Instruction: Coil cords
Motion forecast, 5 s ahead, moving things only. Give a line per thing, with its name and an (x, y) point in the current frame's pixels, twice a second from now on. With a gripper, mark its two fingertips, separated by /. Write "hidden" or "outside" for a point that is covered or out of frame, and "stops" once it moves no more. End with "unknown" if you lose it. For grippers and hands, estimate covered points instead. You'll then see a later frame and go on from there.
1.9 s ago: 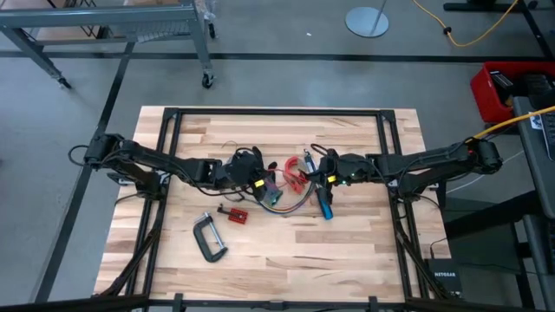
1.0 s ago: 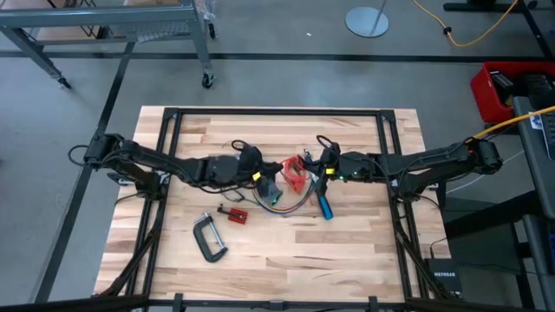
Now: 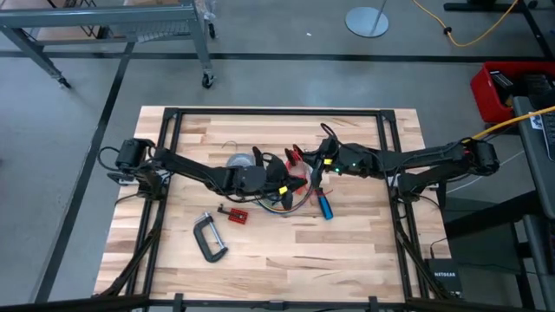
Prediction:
black spool of red wire: (293, 155) (295, 158) (299, 167) (302, 177) (303, 181) (301, 176) (299, 171) (296, 166) (293, 162) (290, 157) (289, 156)
robot's left gripper: (307, 181)/(307, 181) (295, 186)/(295, 186) (287, 181)/(287, 181) (286, 174)/(287, 175) (288, 171)/(288, 172) (291, 171)/(291, 171) (293, 172)/(294, 173) (299, 171)/(299, 172) (299, 171)/(300, 172) stops
robot's right gripper: (299, 155)/(299, 155) (301, 154)/(301, 153) (307, 169)/(307, 169) (312, 182)/(312, 182) (311, 183)/(311, 183) (307, 180)/(308, 179) (307, 172)/(307, 172) (301, 165)/(301, 165) (296, 158)/(296, 158) (295, 152)/(295, 151) (294, 150)/(294, 150)

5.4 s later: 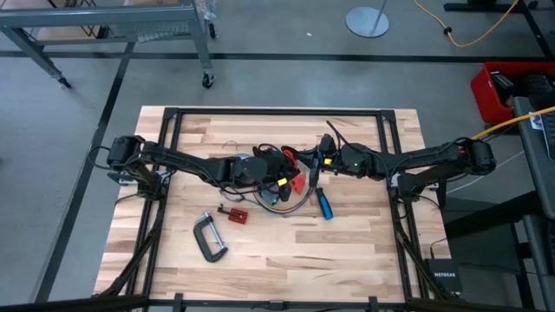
black spool of red wire: (288, 156) (288, 156) (287, 157) (287, 157) (287, 157) (286, 151) (292, 147) (292, 155) (294, 163) (296, 171) (293, 172)
robot's left gripper: (299, 176)/(300, 177) (299, 180)/(300, 180) (298, 184)/(298, 185) (296, 186)/(297, 187) (297, 185)/(297, 186) (295, 182)/(297, 191) (292, 185)/(294, 192) (288, 189)/(288, 189) (275, 183)/(275, 183) (276, 175)/(276, 175) (287, 172)/(287, 172)
robot's right gripper: (294, 150)/(294, 150) (294, 150)/(294, 150) (294, 150)/(294, 150) (293, 151)/(293, 151) (293, 152)/(293, 152) (294, 147)/(294, 147) (299, 144)/(299, 144) (298, 152)/(298, 152) (299, 173)/(299, 173) (305, 175)/(305, 175) (302, 169)/(302, 169)

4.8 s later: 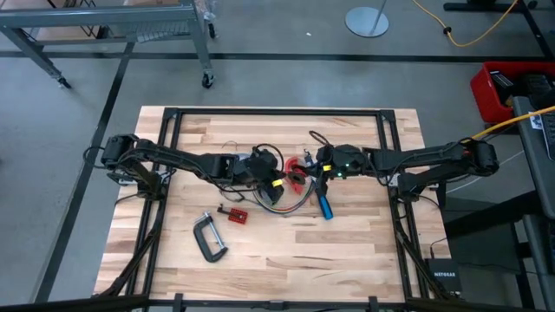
black spool of red wire: (297, 176) (288, 168) (282, 155) (279, 148) (277, 148) (277, 149) (277, 151) (277, 153) (277, 153) (277, 159) (277, 159)
robot's left gripper: (286, 174)/(286, 174) (290, 172)/(290, 172) (292, 170)/(292, 170) (292, 172)/(292, 172) (284, 183)/(284, 183) (240, 164)/(240, 164) (232, 168)/(232, 168) (234, 166)/(240, 170) (255, 174)/(260, 179) (272, 186)/(276, 192) (281, 191)/(284, 197)
robot's right gripper: (303, 170)/(303, 170) (294, 166)/(294, 166) (288, 153)/(288, 153) (284, 143)/(284, 143) (284, 144)/(284, 144) (285, 146)/(285, 146) (284, 147)/(284, 147) (284, 150)/(284, 150) (283, 147)/(283, 147) (283, 153)/(283, 153) (283, 154)/(283, 154)

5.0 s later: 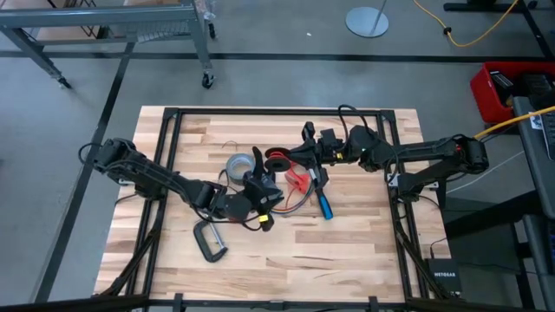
black spool of red wire: (277, 159) (278, 159) (278, 159) (279, 159) (279, 158) (280, 158) (278, 171) (286, 184) (291, 185) (292, 185) (285, 169)
robot's left gripper: (281, 191)/(284, 197) (286, 194)/(289, 200) (288, 197)/(289, 198) (288, 197)/(289, 199) (288, 195)/(291, 199) (290, 196)/(291, 197) (278, 196)/(278, 196) (255, 206)/(255, 206) (243, 196)/(243, 196) (250, 178)/(250, 178) (268, 171)/(268, 171)
robot's right gripper: (283, 154)/(283, 154) (284, 153)/(284, 153) (284, 153)/(284, 153) (284, 152)/(284, 152) (284, 152)/(284, 152) (285, 151)/(285, 151) (283, 163)/(283, 163) (288, 180)/(288, 180) (294, 182)/(294, 182) (296, 180)/(296, 180) (291, 167)/(291, 166)

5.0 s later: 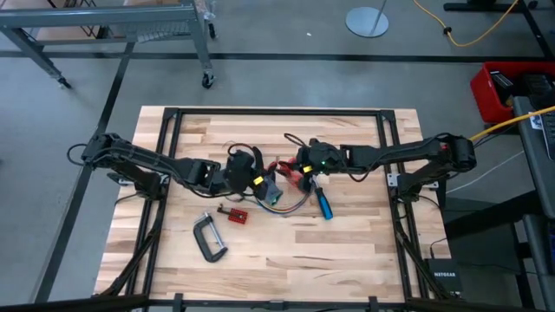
black spool of red wire: (285, 169) (284, 163) (280, 156) (274, 150) (270, 146) (269, 150) (268, 157) (269, 163) (270, 165) stops
robot's left gripper: (268, 171)/(268, 171) (271, 171)/(271, 171) (283, 176)/(283, 176) (288, 182)/(288, 182) (283, 181)/(283, 181) (272, 180)/(272, 180) (266, 178)/(267, 178) (263, 178)/(263, 178) (257, 178)/(257, 178) stops
robot's right gripper: (291, 167)/(291, 166) (289, 159)/(289, 159) (288, 153)/(288, 152) (280, 144)/(280, 144) (277, 141)/(277, 141) (276, 146)/(276, 145) (275, 154)/(275, 154) (276, 161)/(276, 161) stops

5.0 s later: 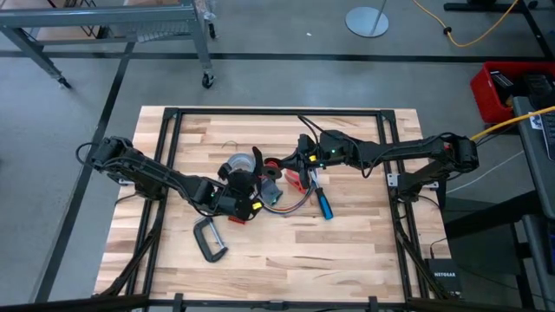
black spool of red wire: (271, 168) (273, 172) (276, 178) (278, 184) (280, 190) (282, 195) (283, 196) (284, 196) (279, 189) (254, 176) (219, 169)
robot's left gripper: (257, 178)/(257, 178) (255, 175)/(255, 175) (259, 175)/(259, 175) (265, 181)/(265, 181) (270, 186)/(270, 186) (271, 189)/(271, 190) (275, 185)/(277, 189) (277, 189)/(277, 189) (275, 185)/(275, 185) (246, 172)/(246, 172) (205, 165)/(205, 165)
robot's right gripper: (278, 165)/(278, 165) (279, 169)/(279, 169) (280, 174)/(280, 174) (283, 182)/(283, 182) (285, 187)/(285, 187) (286, 191)/(286, 191) (285, 190)/(285, 190) (285, 190)/(284, 189) (282, 185)/(279, 180) (286, 172)/(283, 168) (312, 164)/(309, 159)

